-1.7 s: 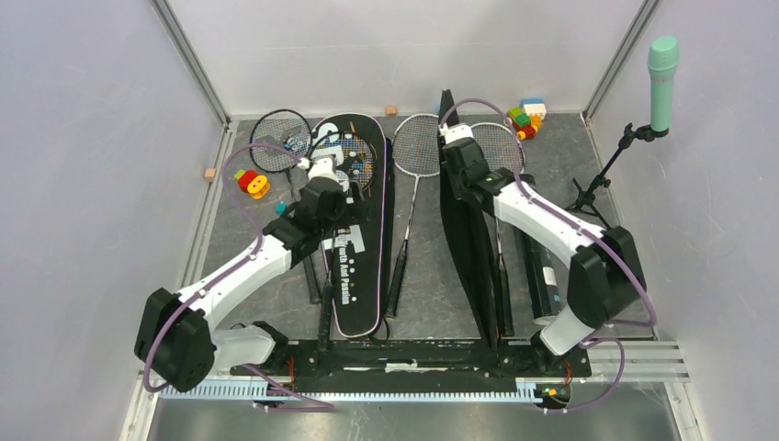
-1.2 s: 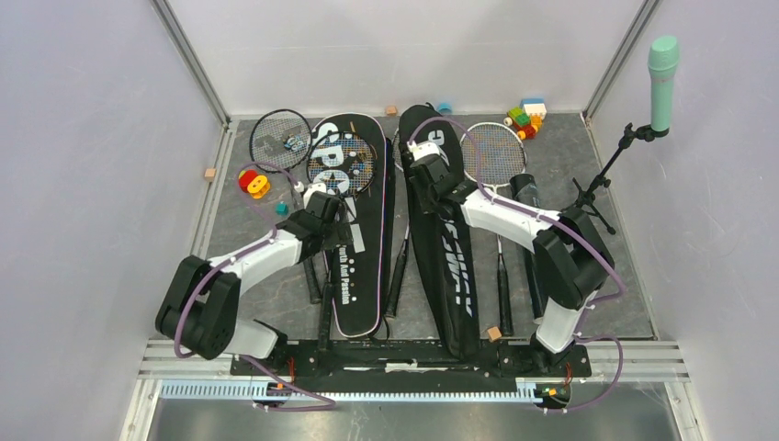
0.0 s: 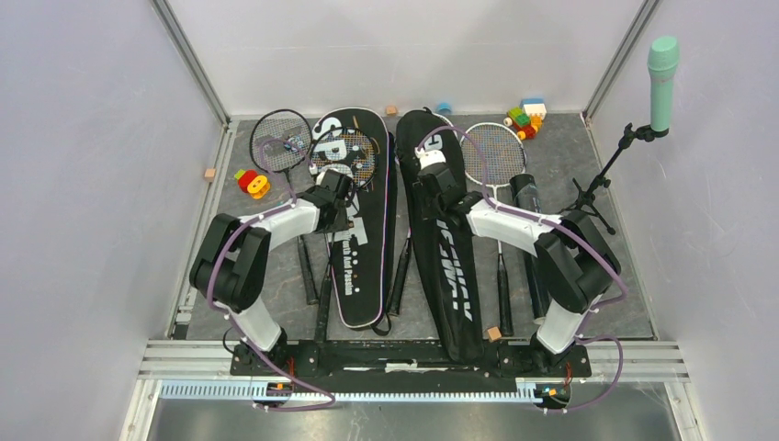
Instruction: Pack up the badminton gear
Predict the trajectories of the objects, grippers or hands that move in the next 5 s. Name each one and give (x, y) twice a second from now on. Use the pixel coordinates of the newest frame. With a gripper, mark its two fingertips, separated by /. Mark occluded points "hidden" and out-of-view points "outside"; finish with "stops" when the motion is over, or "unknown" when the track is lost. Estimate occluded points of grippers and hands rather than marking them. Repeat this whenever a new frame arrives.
black Crossway racket bag: (439, 229) (444, 226) (443, 204) (445, 189) (444, 189) (442, 197) (426, 211) (424, 227) (419, 227) (425, 223) (428, 231)
black badminton racket: (332, 231) (332, 225) (350, 225) (360, 230) (356, 247) (370, 252) (400, 245) (410, 241) (404, 233) (408, 229) (410, 232)
robot's left gripper: (327, 228)/(340, 226) (335, 220)/(335, 220) (352, 210)/(352, 210) (362, 231)/(362, 231) (357, 244)/(357, 244) (370, 250)/(370, 250) (407, 235)/(407, 235) (412, 220)/(412, 220) (391, 211)/(423, 215) (390, 242)/(420, 252) (392, 284)/(410, 289)
robot's right gripper: (427, 203)/(427, 203) (434, 199)/(434, 199) (439, 160)/(439, 160) (450, 148)/(450, 148) (448, 150)/(448, 150) (439, 157)/(439, 157) (417, 186)/(417, 186) (410, 209)/(410, 209) (414, 199)/(414, 199) (415, 196)/(415, 196) (417, 204)/(417, 204)

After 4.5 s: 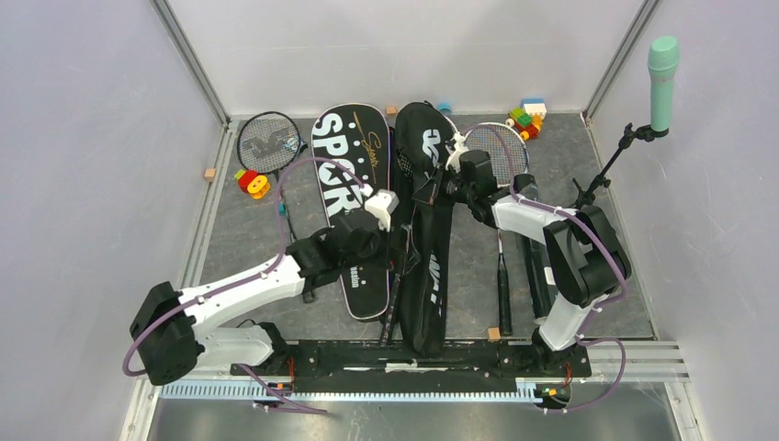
black Crossway racket bag: (426, 223) (428, 231) (428, 231) (430, 228) (428, 200) (437, 203) (442, 204) (441, 203) (439, 201) (436, 204) (432, 213)
black badminton racket: (409, 229) (410, 233) (410, 233) (414, 228) (417, 204) (423, 203) (425, 201) (425, 199) (426, 199) (427, 203) (426, 213)
robot's left gripper: (390, 247)/(419, 257) (392, 284)/(410, 290) (400, 284)/(406, 286) (405, 275)/(411, 276) (412, 260)/(418, 261) (414, 241)/(420, 242) (414, 240)/(420, 240) (415, 234)/(421, 234) (415, 233)/(421, 233) (422, 234)/(428, 234) (417, 227)/(430, 224)
robot's right gripper: (415, 196)/(415, 196) (417, 205)/(417, 205) (417, 206)/(417, 206) (415, 205)/(415, 205) (410, 202)/(413, 201) (414, 226)/(428, 221) (424, 241)/(440, 237) (431, 253)/(435, 251) (422, 251)/(422, 251) (427, 243)/(427, 243) (427, 236)/(427, 236)

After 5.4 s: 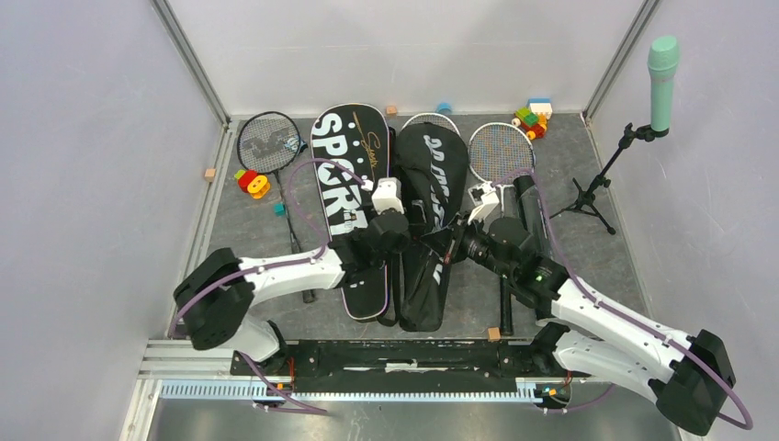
black Crossway racket bag: (430, 219) (437, 221) (442, 218) (444, 219) (448, 221) (453, 230) (451, 214) (449, 213) (448, 215) (437, 217) (431, 218)
black badminton racket: (426, 219) (437, 222) (443, 220) (445, 221) (448, 222) (450, 225) (448, 212) (445, 210) (444, 213) (435, 215) (429, 215)
small wooden cube: (494, 333) (494, 333) (494, 333) (496, 333) (504, 335) (512, 337) stops
robot's left gripper: (400, 222)/(433, 221) (374, 228)/(405, 228) (387, 226)/(415, 225) (410, 202)/(432, 200) (423, 198)/(423, 198) (430, 198)/(430, 198) (417, 181)/(417, 181) (398, 168)/(427, 181) (372, 178)/(405, 191) (290, 212)/(322, 200) (281, 232)/(307, 219)
robot's right gripper: (424, 235)/(424, 235) (439, 251)/(439, 251) (445, 258)/(445, 258) (447, 257)/(447, 257) (458, 254)/(468, 254) (465, 207)/(476, 205) (493, 189)/(493, 189) (482, 203)/(482, 203) (469, 202)/(469, 202) (451, 202)/(451, 202) (443, 197)/(443, 197)

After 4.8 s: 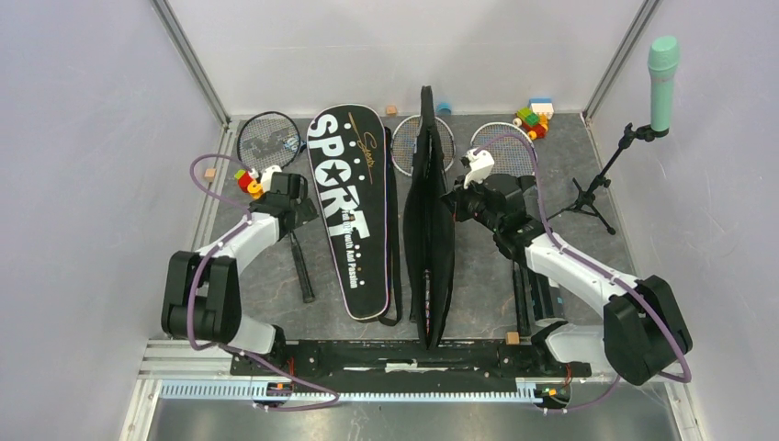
black Crossway racket bag: (428, 219) (434, 217) (436, 217) (436, 216) (440, 211) (443, 206) (444, 203) (444, 200) (444, 198) (431, 210) (424, 215)
black badminton racket: (427, 216) (432, 215) (433, 214) (434, 214) (439, 209) (443, 204) (444, 201) (444, 199) (444, 197) (432, 210) (425, 215)
black badminton racket: (281, 202) (281, 202) (285, 200) (293, 200) (320, 217) (346, 233) (358, 244) (366, 253) (373, 261) (390, 242) (407, 224)
robot's left gripper: (278, 228)/(307, 213) (285, 221)/(306, 210) (293, 210)/(300, 206) (298, 210)/(298, 210) (330, 172)/(330, 172) (352, 238)/(352, 238) (339, 278)/(339, 278) (353, 277)/(353, 277) (370, 268)/(370, 268) (394, 240)/(394, 240) (406, 217)/(406, 217)
robot's right gripper: (443, 196)/(443, 196) (443, 198)/(443, 198) (445, 197)/(445, 197) (449, 197)/(449, 197) (459, 177)/(459, 177) (456, 175)/(456, 175) (447, 160)/(447, 160) (442, 167)/(442, 167) (433, 171)/(433, 171) (421, 186)/(421, 186) (413, 197)/(413, 197)

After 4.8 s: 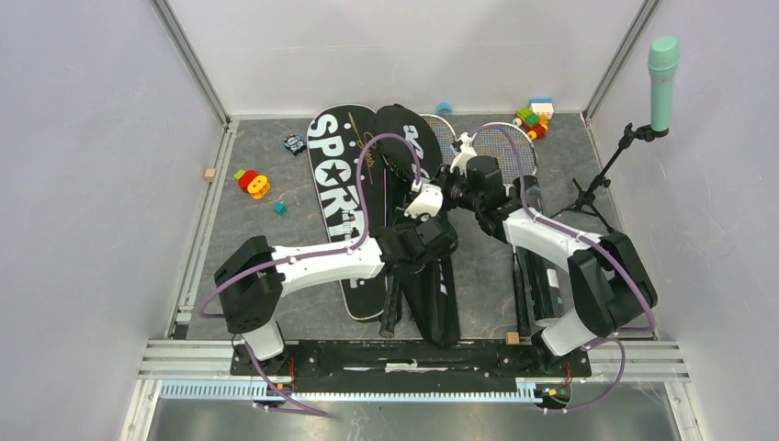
black Crossway racket bag: (421, 219) (431, 206) (429, 220) (425, 235) (424, 236) (425, 237) (426, 230) (432, 206) (432, 217) stops
black badminton racket: (422, 219) (432, 206) (430, 220) (426, 235) (425, 236) (425, 237) (425, 228) (425, 206) (426, 218) stops
black badminton racket: (403, 228) (417, 215) (420, 226) (420, 240) (420, 240) (421, 240) (423, 232) (425, 210) (426, 220) stops
robot's left gripper: (402, 224)/(402, 224) (414, 217)/(414, 217) (420, 218)/(423, 218) (407, 223)/(421, 220) (368, 211)/(401, 208) (387, 220)/(414, 221) (403, 209)/(403, 209) (404, 222)/(404, 222) (376, 246)/(406, 250) (337, 165)/(368, 196) (351, 177)/(349, 215)
robot's right gripper: (414, 196)/(414, 196) (418, 194)/(418, 194) (420, 199)/(420, 199) (419, 213)/(419, 213) (420, 212)/(420, 212) (424, 214)/(424, 214) (431, 199)/(431, 199) (449, 152)/(449, 152) (434, 167)/(434, 167) stops

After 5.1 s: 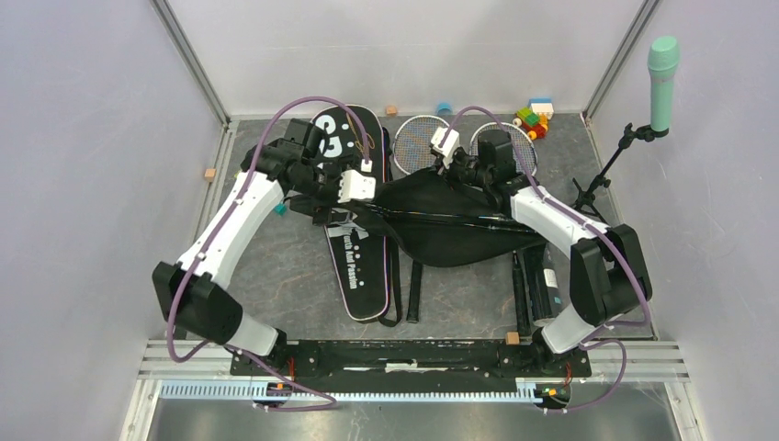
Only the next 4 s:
black Crossway racket bag: (430, 217) (430, 219) (431, 220) (430, 219) (424, 212) (420, 207) (419, 209) (416, 210) (407, 207)
black badminton racket: (424, 216) (424, 217) (425, 217) (424, 215) (419, 207) (415, 202) (415, 204) (412, 205) (403, 202)
black badminton racket: (424, 217) (424, 218) (425, 218) (424, 216) (419, 208) (415, 203) (415, 205) (412, 206) (404, 205)
robot's left gripper: (351, 185)/(347, 221) (349, 205)/(348, 213) (349, 205)/(348, 211) (349, 205)/(348, 211) (338, 205)/(338, 211) (360, 198)/(360, 210) (360, 183)/(366, 215) (365, 190)/(365, 190) (373, 190)/(373, 190)
robot's right gripper: (429, 170)/(429, 170) (429, 186)/(435, 173) (458, 215)/(461, 193) (460, 220)/(460, 219) (439, 215)/(439, 215) (421, 196)/(421, 196) (415, 201)/(415, 201) (414, 205)/(414, 205) (414, 217)/(414, 217)

